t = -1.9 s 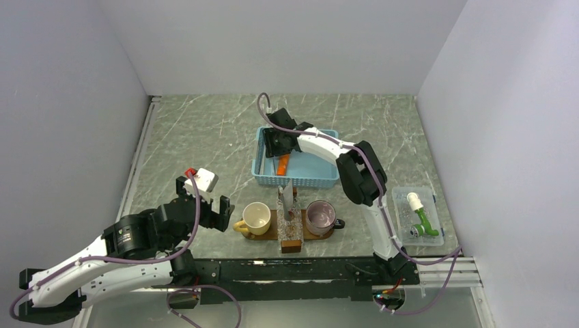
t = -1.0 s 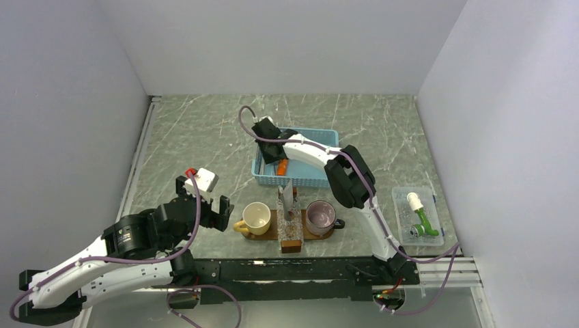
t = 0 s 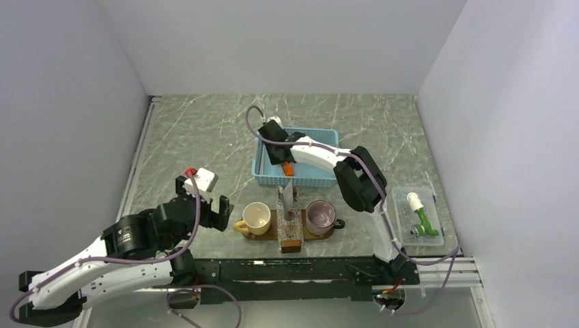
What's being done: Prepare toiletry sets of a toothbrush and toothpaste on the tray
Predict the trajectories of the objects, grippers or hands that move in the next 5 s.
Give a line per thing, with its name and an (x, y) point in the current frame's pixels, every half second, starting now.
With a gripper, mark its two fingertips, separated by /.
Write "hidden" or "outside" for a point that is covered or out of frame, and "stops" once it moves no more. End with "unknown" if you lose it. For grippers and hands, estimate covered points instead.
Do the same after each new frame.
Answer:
light blue toothbrush: (278, 153) (281, 145) (282, 126) (285, 134) (281, 154) (275, 172) (271, 175) (272, 178) (269, 185) (267, 213) (268, 221)
robot's left gripper: (205, 192)/(232, 205) (204, 192)/(231, 205) (207, 192)/(234, 205) (229, 186)/(252, 202) (253, 189)/(270, 209) (274, 197)/(284, 220) (284, 207)/(287, 216) (282, 211)/(283, 212) (274, 217)/(274, 219) (262, 245)/(262, 247) (260, 257)/(260, 259)
robot's right gripper: (277, 159)/(278, 159) (279, 141)/(279, 141) (281, 117)/(282, 117) (284, 133)/(285, 132) (280, 162)/(280, 162) (273, 168)/(273, 168) (270, 172)/(270, 172) (277, 184)/(277, 175) (283, 188)/(289, 167) (282, 203)/(287, 179) (277, 209)/(279, 188)

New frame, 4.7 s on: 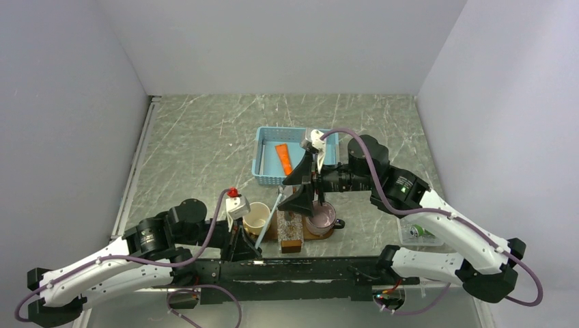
light blue toothbrush: (269, 219) (268, 223) (267, 228) (266, 228) (275, 221) (291, 213) (297, 212) (296, 215) (292, 219) stops
robot's left gripper: (261, 254)/(261, 255) (259, 259)/(259, 261) (257, 261)/(257, 263) (256, 261)/(256, 264) (251, 237)/(257, 261) (225, 209)/(241, 229) (188, 201)/(208, 214) (188, 203)/(210, 216) (191, 202)/(213, 216) stops
robot's right gripper: (278, 206)/(282, 183) (278, 211)/(279, 195) (277, 213)/(277, 206) (276, 211)/(276, 209) (284, 206)/(284, 204) (303, 195)/(304, 193) (304, 197)/(305, 195) (299, 200)/(300, 199) (295, 207)/(296, 205) (292, 207)/(293, 205) (289, 206)/(291, 204)

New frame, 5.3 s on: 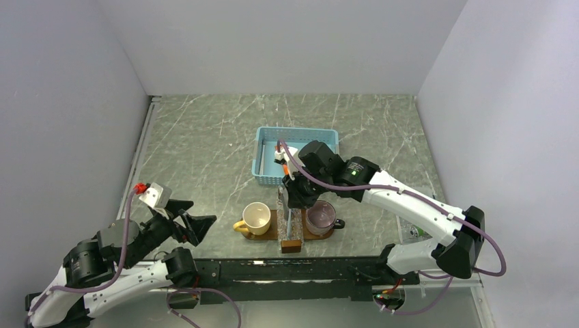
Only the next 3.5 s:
robot's left gripper: (193, 202)/(215, 216) (193, 202)/(215, 216) (194, 202)/(216, 216) (195, 202)/(218, 216) (205, 198)/(229, 212) (203, 181)/(232, 192) (191, 161)/(220, 164) (176, 160)/(205, 157)
robot's right gripper: (289, 206)/(291, 203) (289, 206)/(293, 202) (289, 204)/(294, 198) (292, 195)/(299, 188) (305, 186)/(322, 174) (329, 164)/(353, 160) (352, 146)/(377, 150) (357, 148)/(382, 156)

